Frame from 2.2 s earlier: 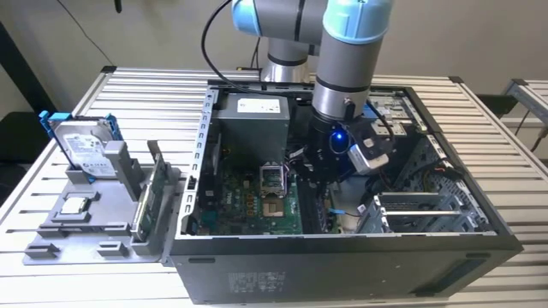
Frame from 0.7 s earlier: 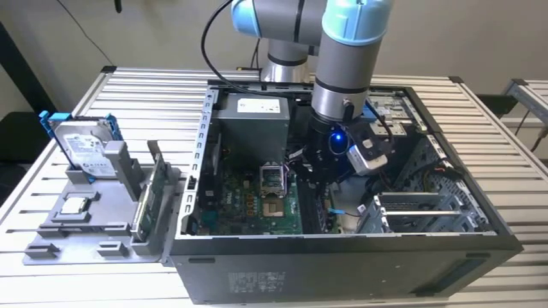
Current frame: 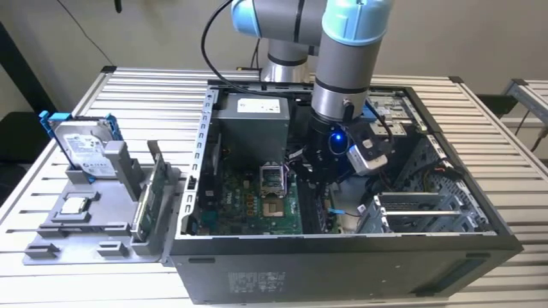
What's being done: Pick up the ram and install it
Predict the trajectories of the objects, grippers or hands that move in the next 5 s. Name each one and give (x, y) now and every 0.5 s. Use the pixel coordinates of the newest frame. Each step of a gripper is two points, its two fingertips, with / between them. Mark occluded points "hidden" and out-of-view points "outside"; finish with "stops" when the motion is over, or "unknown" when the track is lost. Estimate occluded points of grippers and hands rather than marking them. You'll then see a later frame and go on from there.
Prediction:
gripper: (319, 197)/(317, 197) (319, 197)/(317, 197) (319, 198)/(317, 198) (319, 198)/(317, 198) (320, 198)/(315, 198) (322, 195)/(315, 195) (324, 188)/(317, 188) stops

